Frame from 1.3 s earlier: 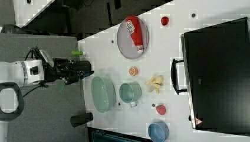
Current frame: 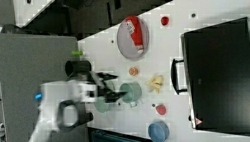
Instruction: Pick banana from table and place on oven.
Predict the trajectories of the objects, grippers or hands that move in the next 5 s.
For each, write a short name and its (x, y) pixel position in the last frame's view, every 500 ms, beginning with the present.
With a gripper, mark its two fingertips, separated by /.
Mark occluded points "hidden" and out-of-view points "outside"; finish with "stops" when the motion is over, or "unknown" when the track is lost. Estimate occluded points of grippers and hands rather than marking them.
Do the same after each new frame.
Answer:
plush peeled banana: (155, 84) (155, 84) (154, 83) (152, 83) (133, 81) (113, 78) (130, 80) (150, 82) (181, 82) (212, 83) (216, 82)
black two-finger gripper: (118, 77)/(127, 93) (136, 77)/(145, 91) (145, 78)/(152, 89) (146, 80)/(151, 87) (127, 78)/(133, 84) (106, 75)/(113, 82) (123, 76)/(129, 84) (143, 77)/(148, 86) (173, 81)/(179, 89) (203, 85)/(209, 93) (173, 70)/(184, 82)

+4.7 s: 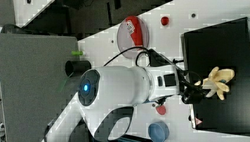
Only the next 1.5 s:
black two-finger gripper: (201, 78)/(211, 90) (150, 63)/(163, 76) (105, 61)/(119, 74) (68, 75)/(80, 90)

